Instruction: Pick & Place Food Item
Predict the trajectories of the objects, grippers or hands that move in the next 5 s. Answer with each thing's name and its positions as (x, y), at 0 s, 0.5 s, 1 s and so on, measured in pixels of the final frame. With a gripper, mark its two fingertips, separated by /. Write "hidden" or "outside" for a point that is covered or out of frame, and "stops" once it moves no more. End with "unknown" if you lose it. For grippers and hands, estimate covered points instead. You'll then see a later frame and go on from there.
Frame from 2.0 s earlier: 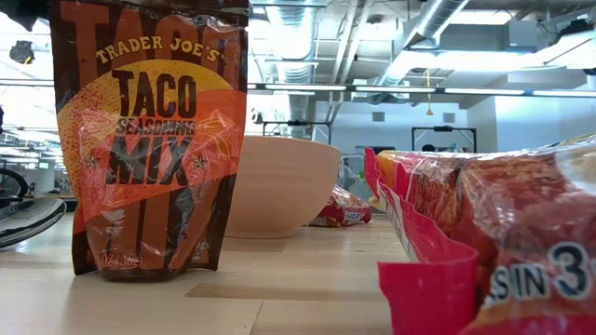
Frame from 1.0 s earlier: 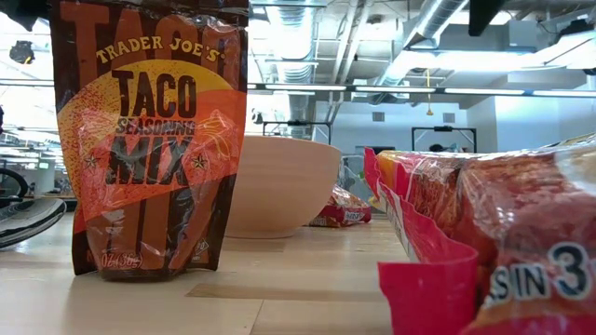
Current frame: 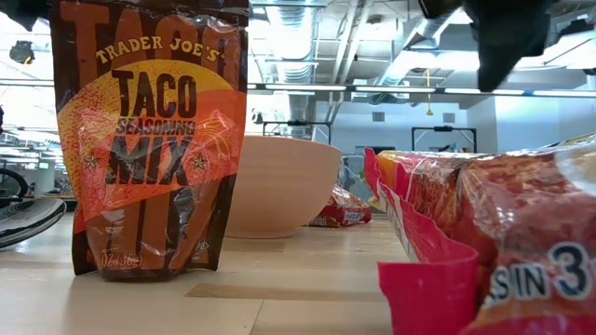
robot's right gripper: (483, 94)/(483, 94) (527, 113)/(527, 113) (567, 128)/(567, 128) (593, 136)/(593, 136) outside outside outside (564, 167)/outside (559, 207)/outside (547, 214)/(587, 224) (541, 220)/(566, 221)

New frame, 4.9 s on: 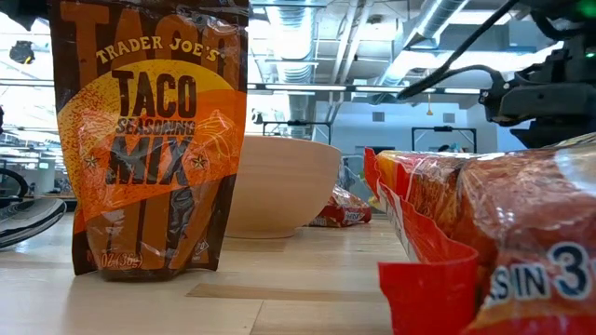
spice jar with yellow label and black cap: hidden hidden hidden hidden hidden hidden hidden hidden hidden (421, 69) (378, 55)
robot's left gripper: (204, 48)/(206, 38) (204, 48)/(206, 38) (204, 48)/(206, 38) (204, 48)/(206, 38) (204, 48)/(206, 38) (204, 48)/(206, 38) (204, 48)/(206, 38) (205, 48)/(206, 38) (205, 47)/(206, 37) (205, 47)/(206, 37) (207, 31)/(207, 19)
robot's right gripper: (545, 220)/(577, 221) (549, 223)/(566, 223) (554, 223)/(566, 224) (558, 225)/(569, 224) (560, 224)/(567, 224) (559, 224)/(566, 224) (559, 224)/(566, 224) (553, 203)/(561, 204) (517, 136)/(526, 148) (411, 45)/(424, 66) (352, 31)/(366, 54)

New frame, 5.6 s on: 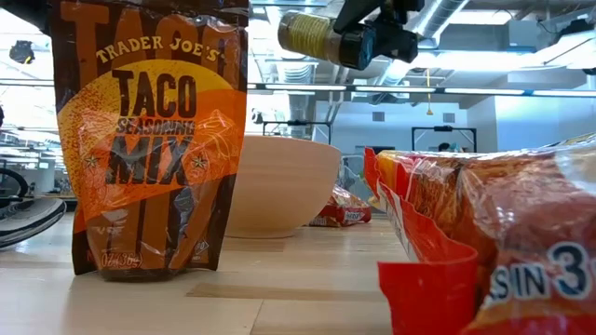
spice jar with yellow label and black cap: (326, 39) (329, 32) (333, 24) (335, 21) (335, 19) (332, 19) (327, 19) (321, 19) (325, 15) (327, 9) (328, 8)
robot's left gripper: (222, 16)/(217, 0) (252, 20)/(248, 5) (263, 36)/outside (295, 37)/outside (314, 27)/outside (314, 29)/outside (314, 33)/outside (314, 30)/outside (314, 30)/outside (316, 26)/outside (315, 24)/outside
robot's right gripper: (340, 36)/(349, 63) (349, 23)/(354, 55) (356, 13)/(360, 49) (361, 11)/(363, 48) (361, 10)/(363, 47) (351, 18)/(355, 52) (352, 14)/(355, 50) (340, 10)/(344, 45) (344, 5)/(348, 43) outside/(352, 36) outside/(353, 36)

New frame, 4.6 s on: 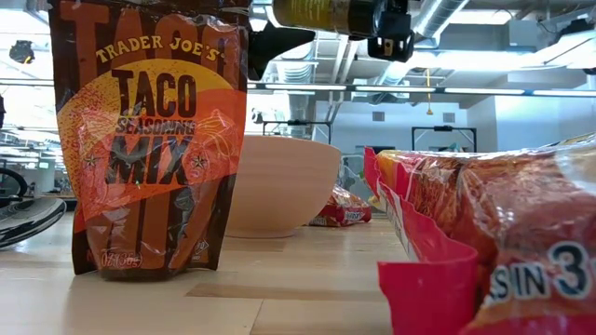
spice jar with yellow label and black cap: (328, 8) (328, 8) (328, 8) (328, 8) (328, 8) (330, 17) (330, 15) (329, 14) (321, 18) (307, 24) (294, 30)
robot's left gripper: (316, 25)/outside (315, 21)/outside (315, 19)/outside (314, 19)/outside (314, 18)/outside (314, 21)/outside (314, 20)/outside (314, 20)/outside (313, 11)/outside (280, 3)/outside (278, 23)/(285, 6)
robot's right gripper: outside/(353, 36) outside/(353, 36) outside/(353, 37) outside/(353, 37) outside/(353, 37) outside/(351, 47) outside/(353, 43) outside/(368, 13) outside outside outside/(406, 17)

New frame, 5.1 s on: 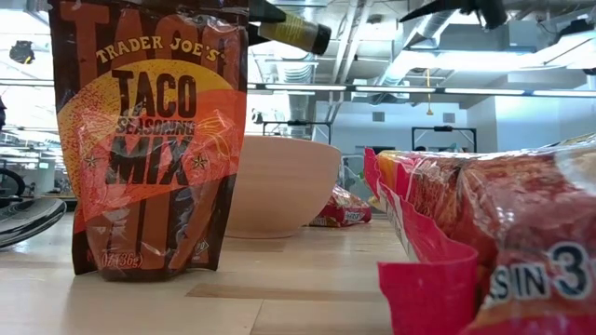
spice jar with yellow label and black cap: (292, 32) (292, 37) (299, 41) (320, 38) (336, 27) (344, 21) (351, 15) (356, 10) stops
robot's left gripper: (280, 26)/(286, 9) (279, 31)/(287, 15) (280, 31)/(289, 16) (306, 33)/(317, 16) (323, 17)/outside (338, 8)/outside (338, 7)/outside (338, 8)/outside (337, 16)/outside (337, 41)/(355, 12) (340, 39)/(357, 9)
robot's right gripper: outside/(399, 21) outside/(375, 22) outside/(363, 36) (357, 3)/(360, 40) (357, 4)/(360, 40) (358, 4)/(360, 40) (358, 5)/(360, 40) (356, 10)/(357, 36) stops

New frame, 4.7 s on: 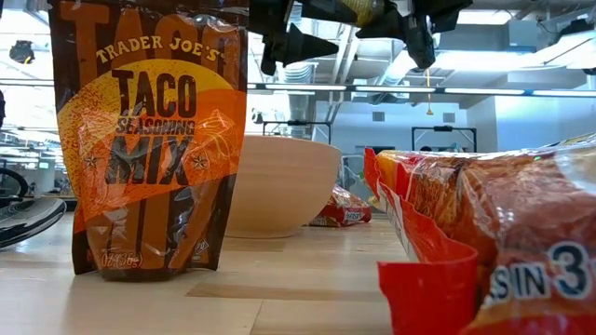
spice jar with yellow label and black cap: (356, 6) (354, 6) (351, 8) (362, 31) (376, 54) (382, 66) (385, 68) (386, 69) (388, 72) (434, 39) (473, 7)
robot's left gripper: (340, 39)/(357, 8) (337, 45)/(354, 16) (314, 42)/(328, 11) (301, 20)/outside (300, 22)/outside (301, 21)/outside (290, 10)/outside stops
robot's right gripper: (356, 10)/(357, 34) (356, 7)/(358, 32) (347, 3)/(357, 27) (349, 26)/(361, 45) (361, 47)/(372, 63) (364, 52)/(374, 67) (366, 56)/(377, 71) (367, 58)/(378, 73) (369, 62)/(381, 76) (386, 33)/(388, 55) outside

